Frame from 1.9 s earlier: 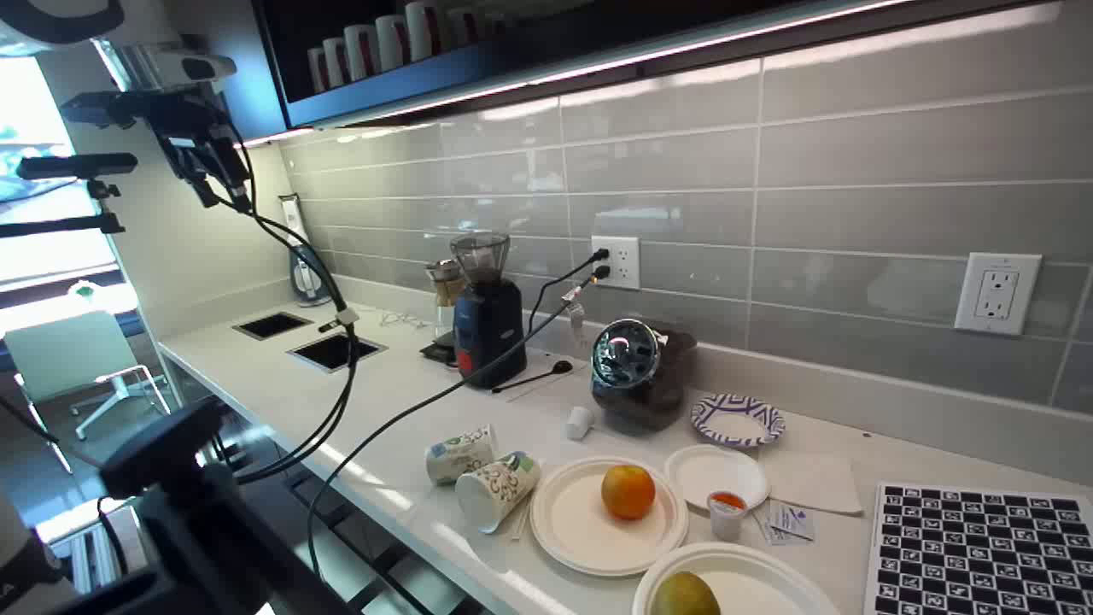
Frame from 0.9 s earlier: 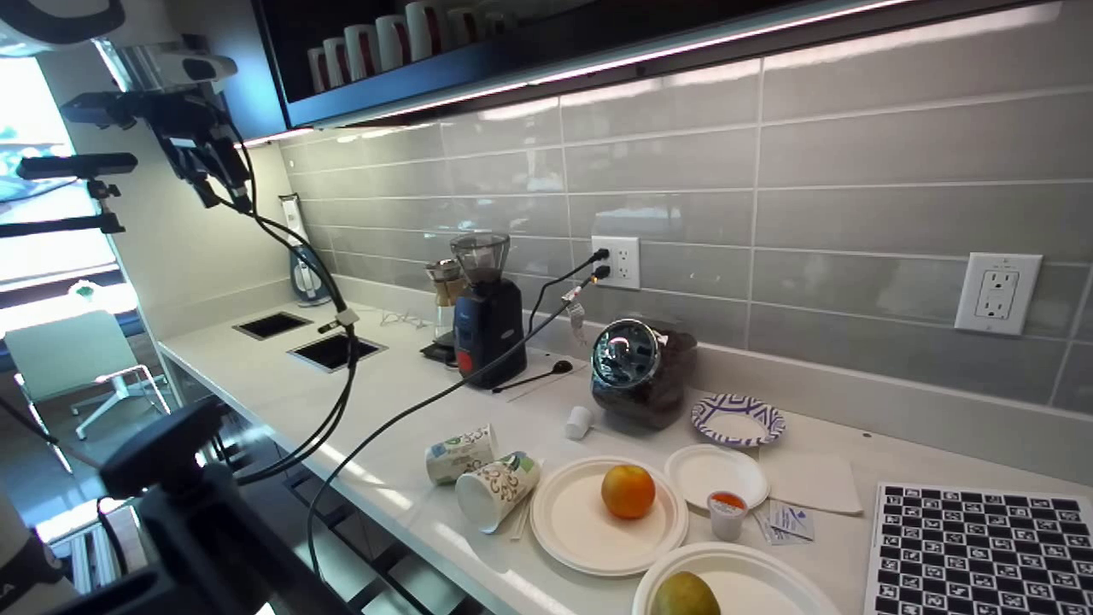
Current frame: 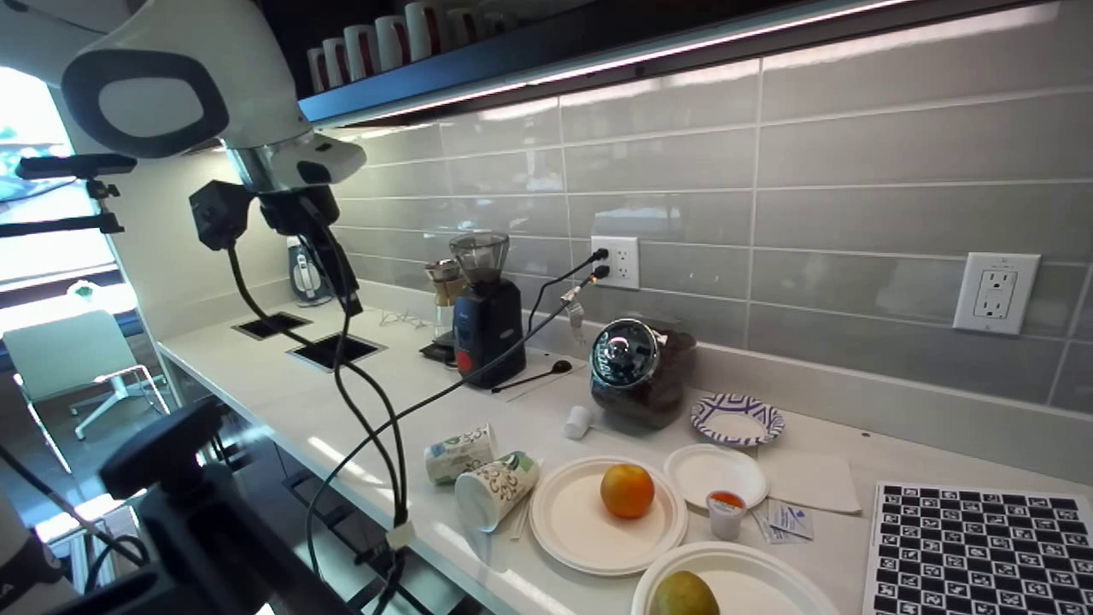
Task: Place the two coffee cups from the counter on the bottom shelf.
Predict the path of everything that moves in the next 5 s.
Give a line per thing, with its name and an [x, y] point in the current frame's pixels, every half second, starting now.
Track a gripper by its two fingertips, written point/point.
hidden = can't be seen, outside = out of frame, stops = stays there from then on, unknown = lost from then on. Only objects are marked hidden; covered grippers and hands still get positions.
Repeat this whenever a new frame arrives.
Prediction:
gripper: [356, 315]/[337, 289] [367, 341]/[348, 311] [367, 340]/[348, 311] [367, 340]/[348, 311] [403, 347]/[381, 319] [465, 367]/[425, 341] [470, 397]/[423, 372] [473, 401]/[425, 376] [494, 423]/[441, 405] [505, 435]/[454, 421] [497, 442]/[452, 428]

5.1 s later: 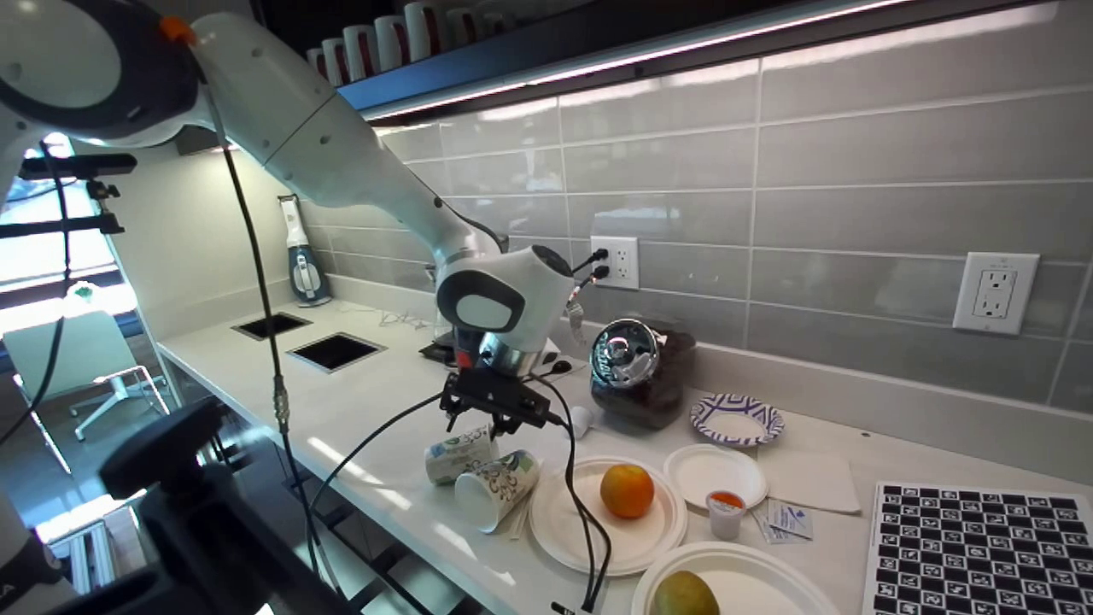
patterned paper coffee cup: [461, 454] [458, 451] [462, 432] [443, 394] [421, 350] [404, 305] [387, 260] [384, 249] [354, 180] [344, 55] [381, 38]
gripper: [488, 444]/[451, 431] [465, 435]/[454, 430] [455, 417]/[452, 416] [433, 380]/[430, 379] [408, 330]/[405, 328] [383, 270]/[380, 268] [369, 235]/[367, 233] [370, 234]/[367, 233] [332, 168]/[329, 167] [325, 36]/[322, 37] [382, 2]/[379, 4]

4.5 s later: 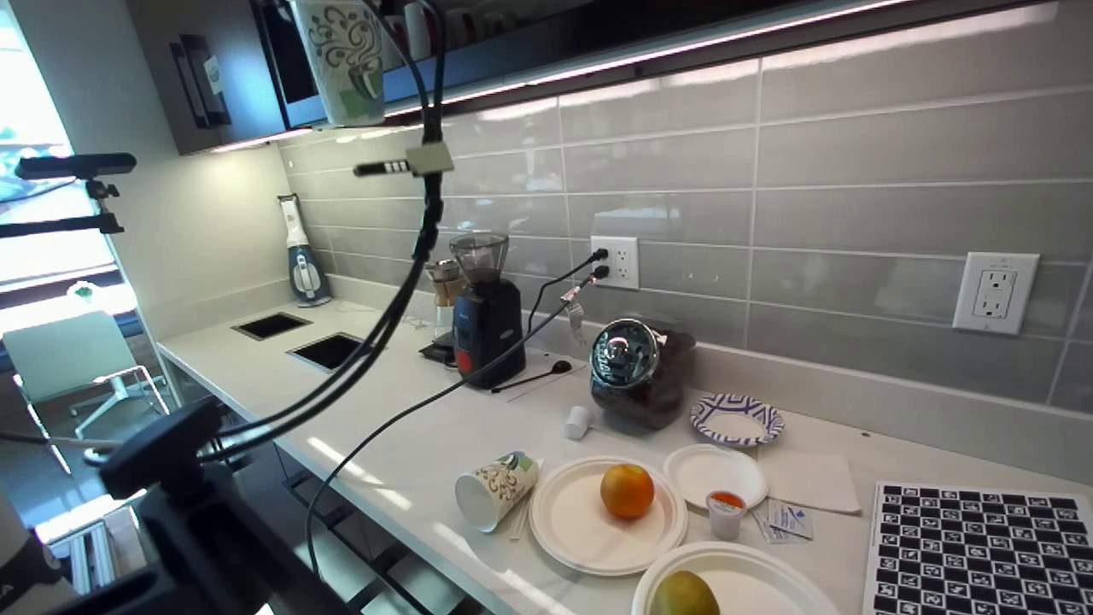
patterned paper coffee cup: [342, 56] [379, 39] [416, 22] [444, 12] [468, 5] [472, 8] [477, 11] stops
gripper: [323, 43]/[320, 44] [379, 1]/[375, 3] outside outside outside outside outside outside outside outside/[448, 2] outside

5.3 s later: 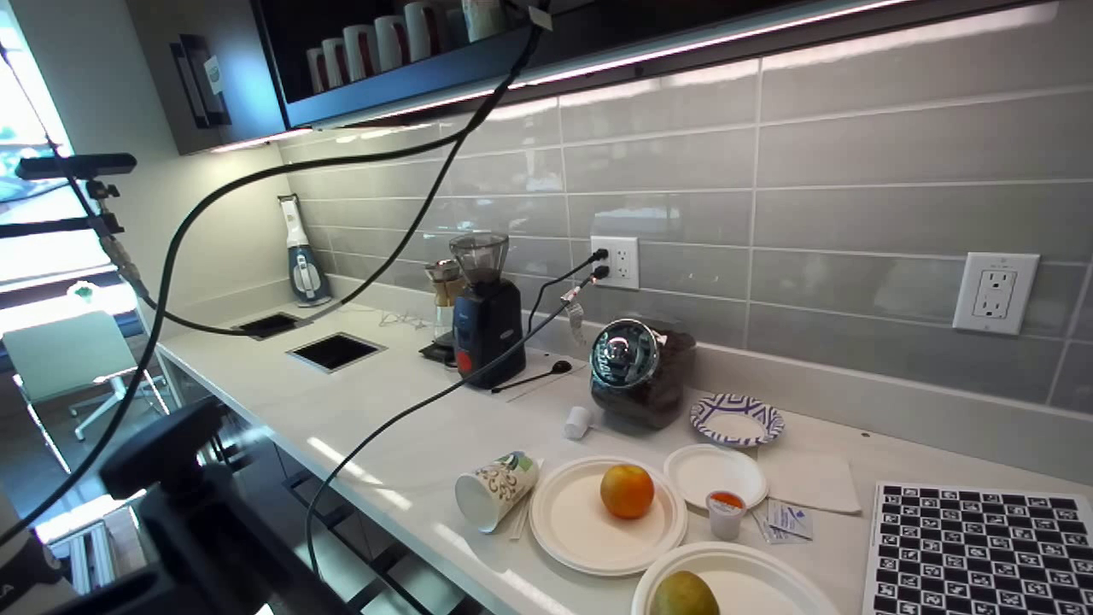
gripper: outside outside outside outside [286, 5]/[213, 5] [287, 2]/[213, 2] [322, 116]/[262, 102] [395, 292]/[348, 261] [413, 381]/[380, 333] [416, 390]/[385, 341] [423, 447]/[403, 388]

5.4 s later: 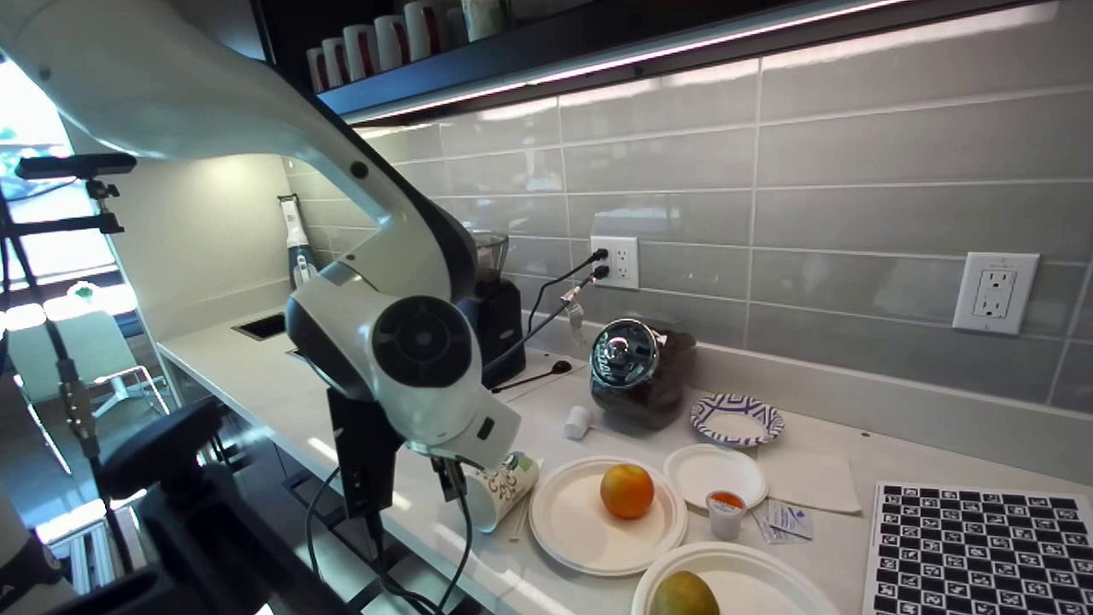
patterned paper coffee cup: [495, 490] [495, 490] [500, 489] [505, 481] [507, 455] [483, 395] [451, 324] [418, 245] [391, 55] [409, 41] [454, 16]
gripper: [446, 481]/[430, 421] [472, 495]/[460, 435] [486, 485]/[478, 445] [490, 464]/[488, 456] [493, 445]/[493, 442] [465, 404]/[464, 402] [451, 354]/[449, 353] [389, 222]/[388, 222] [357, 38]/[355, 40] [377, 21]/[376, 23] outside

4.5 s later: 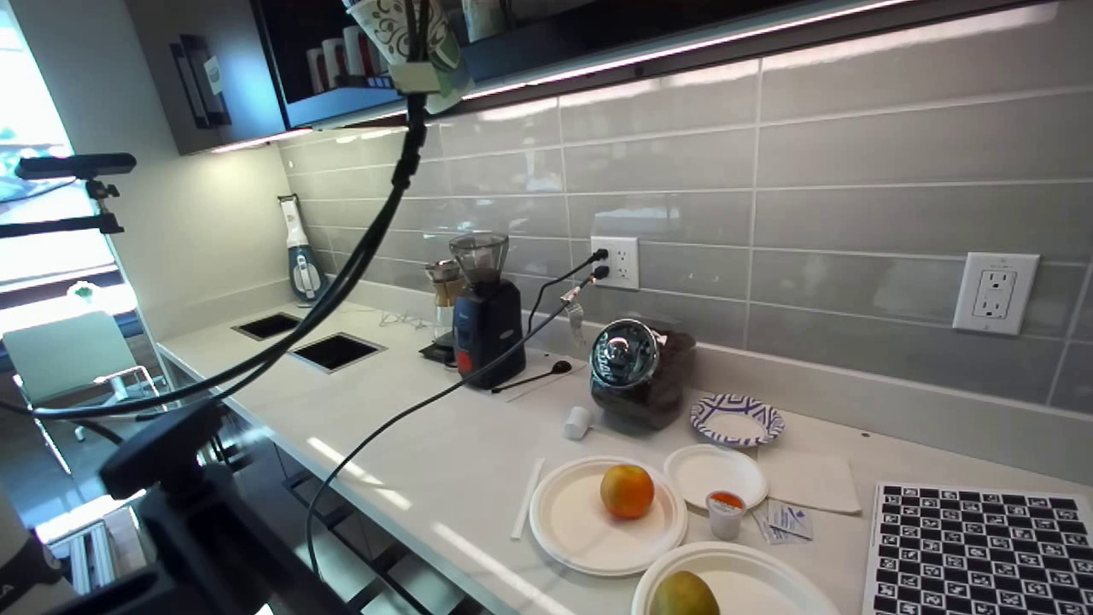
patterned paper coffee cup: [410, 41] [457, 14] [489, 1] [508, 0] [521, 0] [531, 1] [540, 3] [547, 3] stops
gripper: [377, 21]/[376, 23] outside outside outside outside outside outside outside outside outside outside

